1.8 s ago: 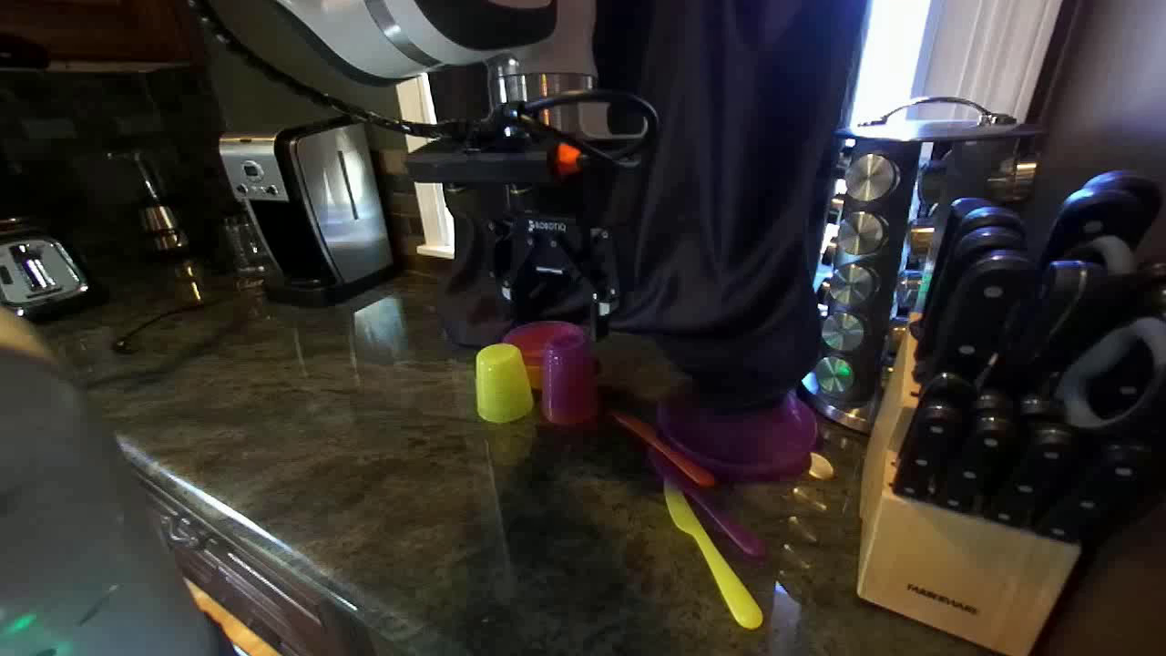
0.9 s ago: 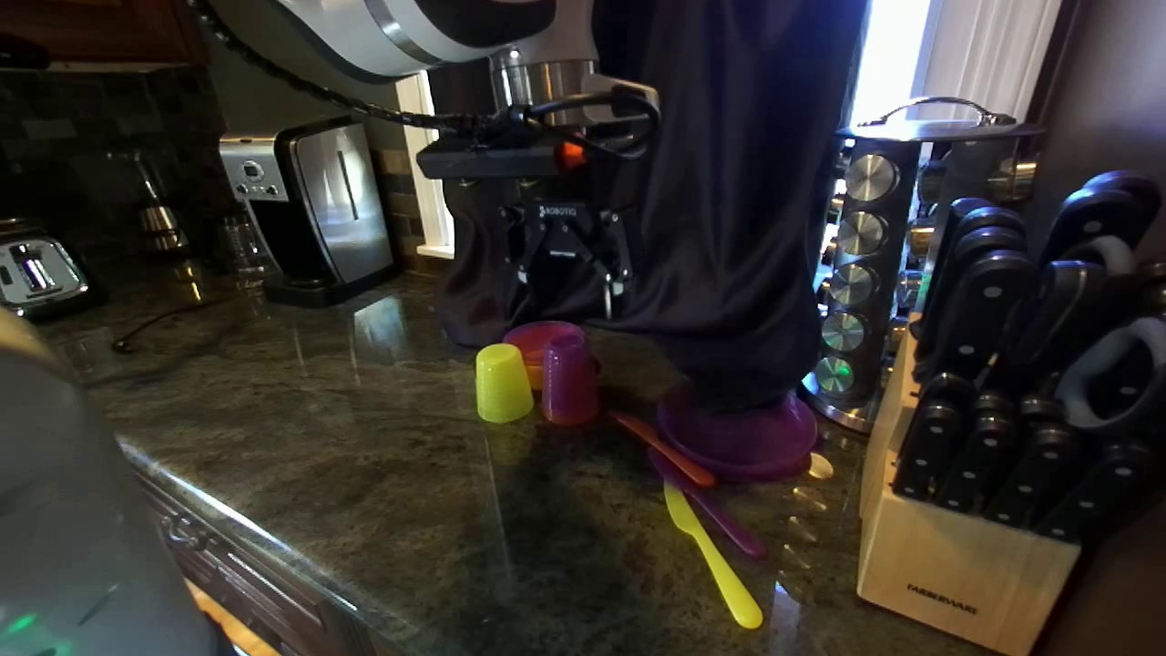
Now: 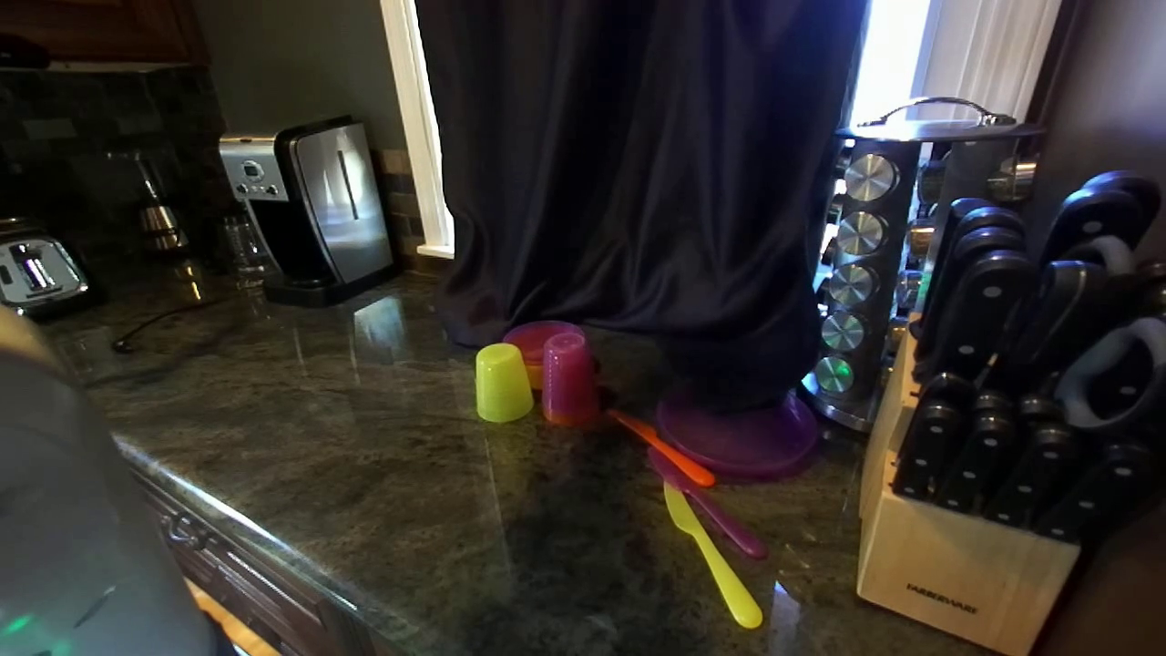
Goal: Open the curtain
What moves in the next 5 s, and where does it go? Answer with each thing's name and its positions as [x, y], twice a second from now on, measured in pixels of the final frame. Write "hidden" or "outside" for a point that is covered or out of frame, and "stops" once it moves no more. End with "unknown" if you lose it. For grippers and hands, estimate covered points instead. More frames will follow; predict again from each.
dark satin curtain: [641, 175] [641, 175] [641, 175] [641, 175] [641, 175] [641, 175] [641, 175] [641, 175] [640, 175] [634, 176] [616, 178]

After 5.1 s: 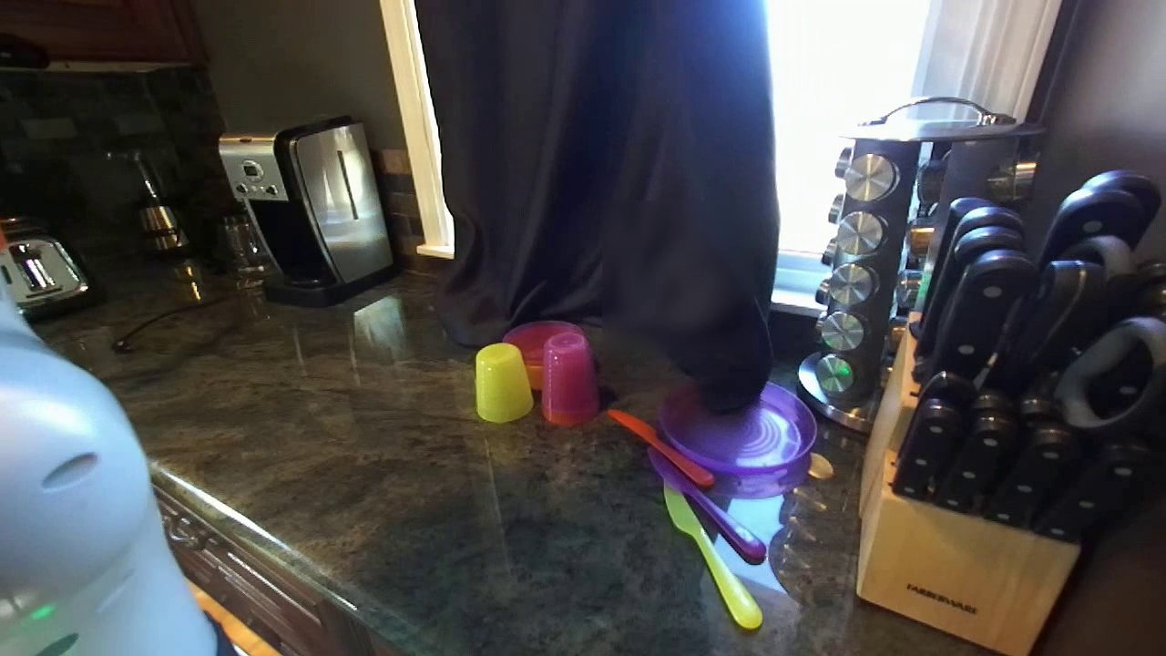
dark satin curtain: [610, 179] [574, 182] [559, 182] [545, 183] [531, 185] [514, 184] [491, 180] [476, 178] [463, 176] [451, 175] [449, 175]

